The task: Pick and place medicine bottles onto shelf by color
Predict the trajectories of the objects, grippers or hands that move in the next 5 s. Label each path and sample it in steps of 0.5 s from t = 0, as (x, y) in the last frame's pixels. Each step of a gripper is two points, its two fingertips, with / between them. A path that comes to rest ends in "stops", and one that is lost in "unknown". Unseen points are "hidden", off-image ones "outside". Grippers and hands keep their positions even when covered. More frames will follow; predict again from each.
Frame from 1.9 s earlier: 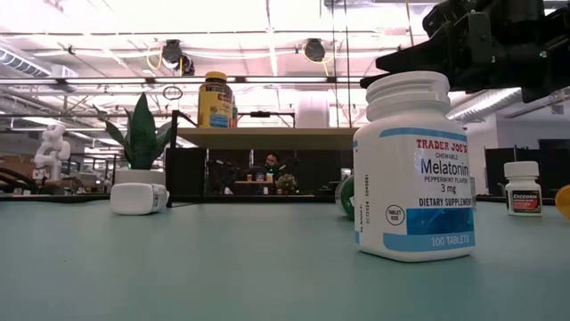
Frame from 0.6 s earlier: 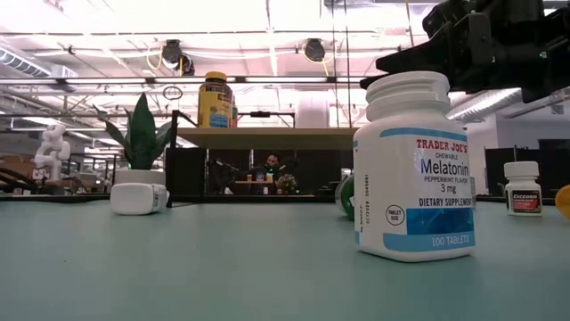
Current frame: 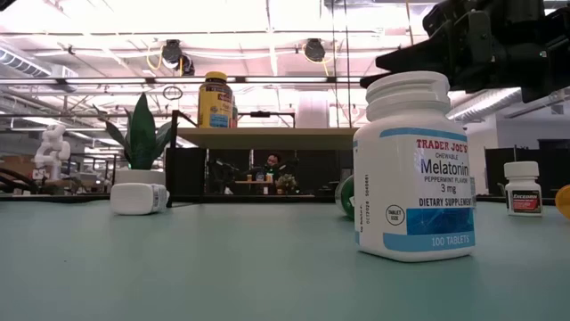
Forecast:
white bottle with purple label: hidden hidden hidden (212, 70) (235, 64) (241, 62) (261, 57) (275, 56) (302, 37) (301, 41) (299, 46)
robot's left gripper: outside outside (69, 53)/(60, 20) (214, 39)/(196, 26) (256, 20)/(237, 13) (259, 22)/(240, 15) (282, 7)/(266, 0) (284, 22)/(289, 2) (306, 6)/outside (311, 12)/outside (306, 15)/outside
robot's right gripper: (376, 60)/(361, 81) (388, 26)/(362, 59) (352, 28)/(322, 72) (296, 33)/(270, 82) (282, 39)/(263, 84) (278, 47)/(260, 77) (270, 60)/(257, 83) (261, 76)/(260, 87) (283, 49)/(284, 62) (284, 49)/(284, 62) (283, 57)/(284, 71)

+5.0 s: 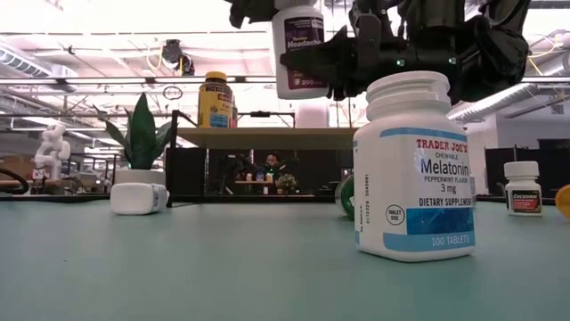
white bottle with purple label: (299, 46) (263, 62) (236, 87) (205, 87) (202, 89) stops
robot's left gripper: (306, 15)/outside (265, 36)/(277, 27) (241, 65)/(254, 60) (219, 68)/(232, 63) (215, 78)/(228, 73) (216, 77)/(228, 73) (218, 76)/(230, 72) (220, 74)/(233, 70) (225, 78)/(238, 75) (226, 78)/(238, 75) (229, 74)/(240, 73)
robot's right gripper: (283, 57)/(284, 71) (284, 61)/(293, 75) (292, 87)/(303, 97) (292, 88)/(303, 99) stops

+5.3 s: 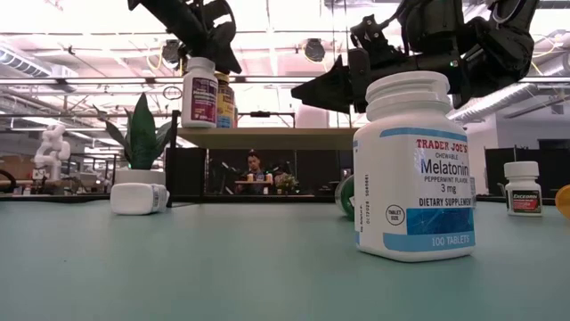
robot's left gripper: (229, 73)/(240, 72) (235, 63)/(245, 63) (243, 18)/(250, 18) (192, 31)/(196, 31) (181, 84)/(184, 86) (195, 87)/(197, 88) (195, 92)/(197, 93) (196, 90)/(198, 90) (187, 67)/(189, 67) (209, 60)/(217, 54) (239, 67)/(246, 59)
robot's right gripper: (292, 93)/(303, 101) (292, 93)/(303, 101) (293, 98)/(303, 104) (293, 97)/(303, 106) (293, 92)/(303, 101) (293, 92)/(303, 102) (293, 93)/(303, 102) (293, 95)/(303, 104) (293, 96)/(304, 108) (293, 77)/(297, 103) (302, 103)/(312, 121)

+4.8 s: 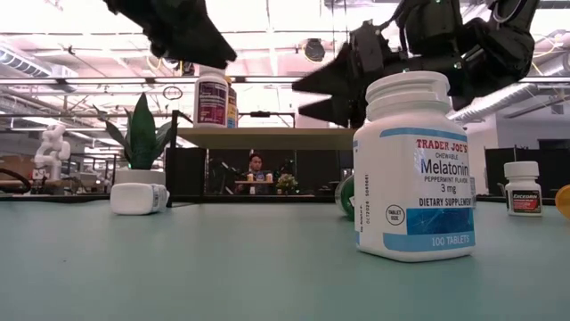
green bottle: (358, 196) (358, 196) (358, 196) (358, 196) (358, 196) (358, 196) (358, 196) (358, 196) (344, 196) (313, 196) (303, 196)
small white Excedrin bottle: (523, 189) (523, 189) (523, 189) (523, 189) (523, 189) (526, 189) (541, 189) stops
robot's left gripper: (229, 64)/(238, 57) (244, 59)/(250, 53) (262, 62)/(265, 50) (304, 94)/(311, 79) (306, 157)/(321, 140) (288, 183)/(307, 164) (271, 164)/(289, 153) (282, 154)/(298, 138) (287, 139)/(306, 125) (287, 144)/(306, 134) (260, 182)/(276, 184)
robot's right gripper: (293, 87)/(299, 111) (333, 74)/(336, 99) (414, 97)/(391, 135) (440, 90)/(402, 134) (464, 133)/(428, 165) (435, 175)/(428, 195) (448, 167)/(458, 203) (424, 151)/(440, 188) (357, 184)/(380, 222) (323, 184)/(335, 212) (316, 196)/(321, 198)

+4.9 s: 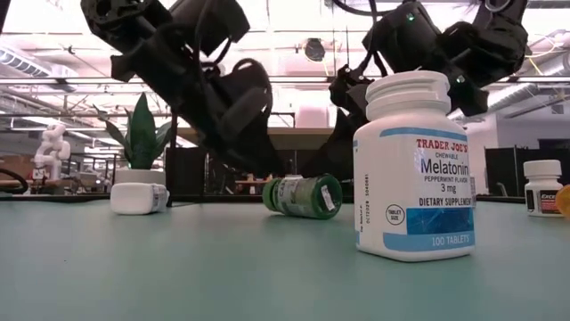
green bottle: (303, 196) (305, 196) (316, 195) (316, 195) (298, 194) (290, 193) (285, 193) (292, 193) (283, 193) (277, 193) (275, 193)
robot's left gripper: (268, 176)/(285, 175) (235, 153)/(249, 149) (238, 137)/(255, 134) (228, 163)/(246, 164) (231, 161)/(247, 163) (233, 159)/(250, 161) (232, 160)/(247, 162) (225, 148)/(239, 148) (243, 113)/(259, 112) (258, 165)/(287, 162) (253, 199)/(287, 191)
robot's right gripper: (317, 197)/(323, 201) (316, 165)/(317, 166) (324, 144)/(324, 147) (339, 178)/(342, 188) (330, 198)/(335, 205) (328, 194)/(330, 197) (321, 146)/(322, 152) (336, 133)/(333, 134) (345, 126)/(349, 124) (362, 108)/(370, 90) (392, 108)/(404, 96)

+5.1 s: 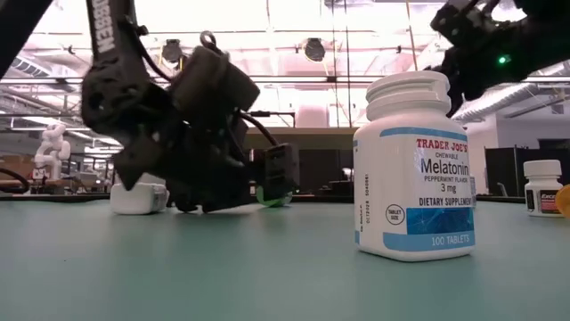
robot's left gripper: (254, 198)/(287, 192) (262, 206)/(292, 202) (283, 208)/(315, 207) (284, 202)/(316, 203) (270, 208)/(301, 208) (265, 215)/(296, 217) (262, 216)/(300, 217) (261, 215)/(294, 218) (259, 213)/(297, 216) (256, 212)/(293, 215) (260, 214)/(289, 217)
robot's right gripper: (397, 103)/(410, 94) (401, 87)/(413, 81) (401, 86)/(412, 80) (400, 87)/(412, 80) (400, 87)/(411, 80) (399, 87)/(411, 81) (397, 89)/(406, 84) (398, 88)/(407, 84) stops

